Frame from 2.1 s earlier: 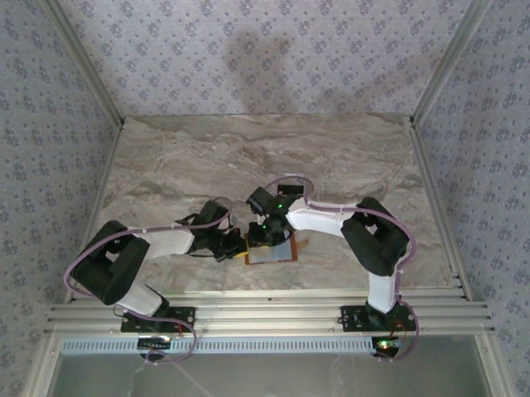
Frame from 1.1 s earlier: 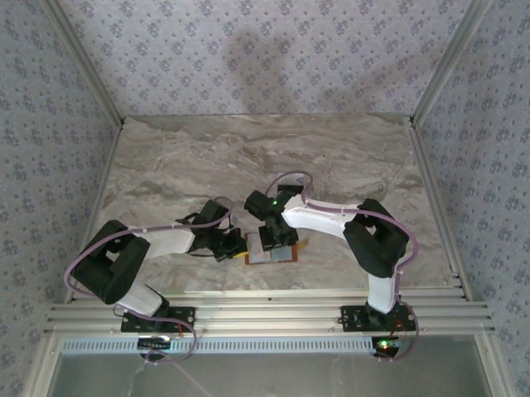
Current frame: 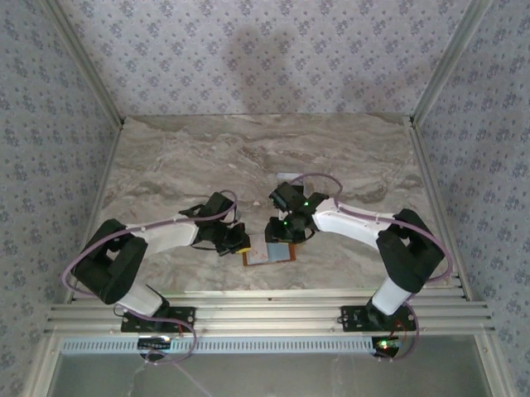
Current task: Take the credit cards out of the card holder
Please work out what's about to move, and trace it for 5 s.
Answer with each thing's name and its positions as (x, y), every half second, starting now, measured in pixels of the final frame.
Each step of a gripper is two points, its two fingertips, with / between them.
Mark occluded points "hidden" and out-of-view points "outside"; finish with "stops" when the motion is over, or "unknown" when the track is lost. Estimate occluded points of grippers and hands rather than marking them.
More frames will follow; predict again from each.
robot's right gripper: (270, 240)/(280, 241) (260, 242)/(268, 243) (259, 245)/(267, 246) (263, 245)/(270, 246) (263, 245)/(270, 246) (263, 245)/(269, 246) (267, 245)/(268, 246) (270, 244)/(270, 244) stops

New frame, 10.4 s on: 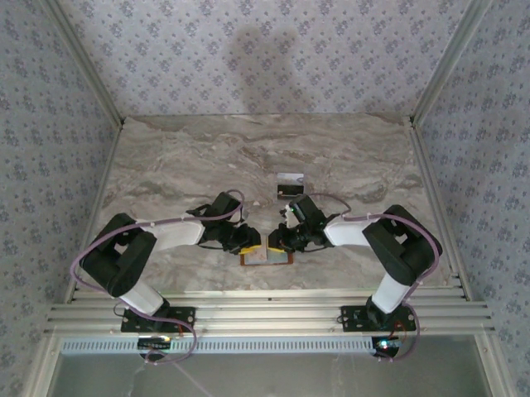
robot's left gripper: (253, 250)/(260, 246) (257, 249)/(264, 245) (245, 249)/(251, 246) (244, 252)/(247, 251) (245, 251)/(246, 251) (246, 251)/(246, 251) (246, 251)/(247, 251) (246, 251)/(247, 251) (246, 251)/(247, 251) (247, 247)/(250, 245) (255, 247)/(265, 242)

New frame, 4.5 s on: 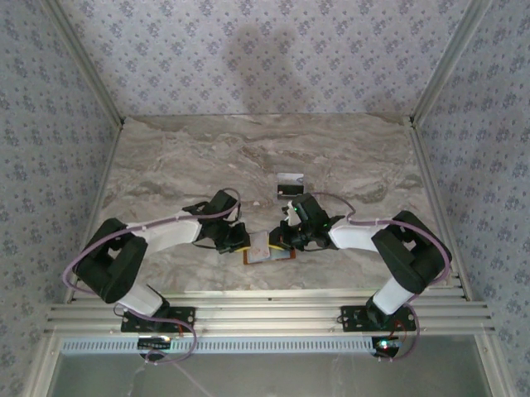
pale pink credit card: (260, 246) (260, 247) (260, 247) (261, 247) (262, 247) (267, 247) (280, 235) (289, 203) (291, 181) (291, 172) (291, 168)
robot's left gripper: (246, 248)/(249, 247) (255, 246)/(265, 241) (253, 248)/(265, 242) (251, 249)/(259, 245) (251, 249)/(253, 248) (250, 249)/(253, 248) (246, 249)/(252, 246) (240, 237)/(248, 234) (229, 239)/(237, 235) (225, 239)/(234, 235) (224, 239)/(232, 235)
robot's right gripper: (268, 243)/(269, 244) (268, 245)/(268, 245) (269, 247)/(269, 247) (270, 245)/(270, 245) (268, 246)/(269, 247) (273, 246)/(273, 246) (286, 235)/(286, 235) (295, 202)/(295, 202) (300, 183)/(300, 183) (296, 170)/(296, 170) (291, 165)/(291, 165)

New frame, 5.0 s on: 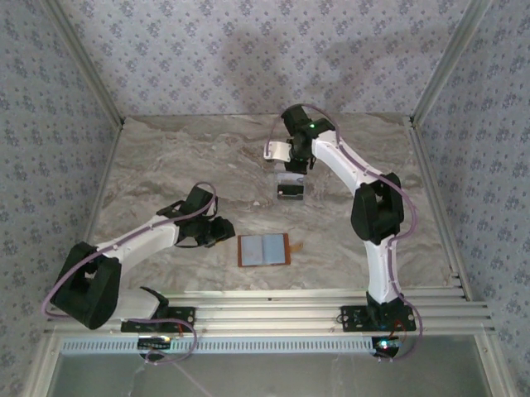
robot's left gripper: (224, 240)/(232, 236) (223, 241)/(232, 237) (223, 242)/(232, 237) (223, 241)/(232, 237) (223, 240)/(232, 236) (223, 241)/(232, 236) (223, 241)/(232, 236) (223, 240)/(232, 236) (232, 243)/(235, 242) (240, 250)/(241, 249) (242, 251)/(243, 251)
robot's right gripper: (291, 165)/(291, 165) (292, 173)/(292, 173) (292, 164)/(292, 158) (292, 158)/(293, 151) (292, 160)/(293, 154) (295, 167)/(295, 161) (293, 163)/(293, 156) (293, 164)/(294, 157) (278, 170)/(283, 164) (261, 206)/(266, 205) (249, 241)/(251, 241)

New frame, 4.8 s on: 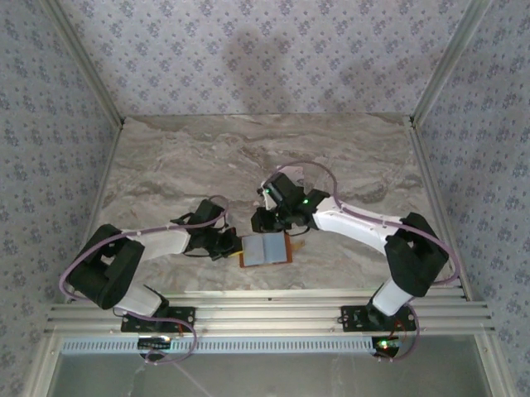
robot's right gripper: (254, 228)/(257, 228) (248, 246)/(249, 246) (252, 252)/(254, 252) (257, 252)/(268, 252) (271, 252)/(285, 250) (289, 252)/(300, 250) (270, 242)/(277, 242) (261, 246)/(267, 247) stops

